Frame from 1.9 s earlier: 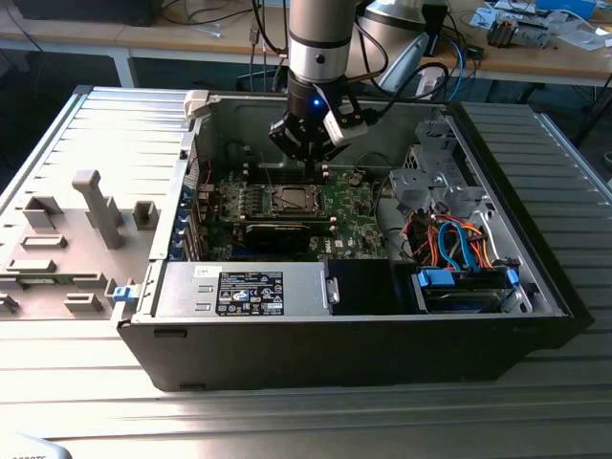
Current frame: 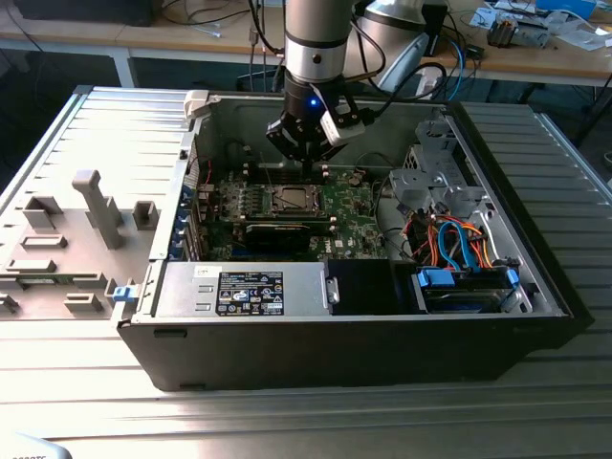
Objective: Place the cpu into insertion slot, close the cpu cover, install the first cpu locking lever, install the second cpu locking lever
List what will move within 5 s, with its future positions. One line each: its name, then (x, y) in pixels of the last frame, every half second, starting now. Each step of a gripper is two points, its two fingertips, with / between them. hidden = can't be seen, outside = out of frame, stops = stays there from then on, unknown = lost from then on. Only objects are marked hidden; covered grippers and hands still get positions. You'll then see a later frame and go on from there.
gripper: (307, 177)/(307, 177) (297, 176)/(296, 176) (294, 176)/(294, 176) (292, 176)/(292, 176) (290, 176)/(290, 176) (289, 176)/(288, 176) (287, 176)/(287, 176) (286, 176)/(286, 176) (284, 176)/(284, 176) stops

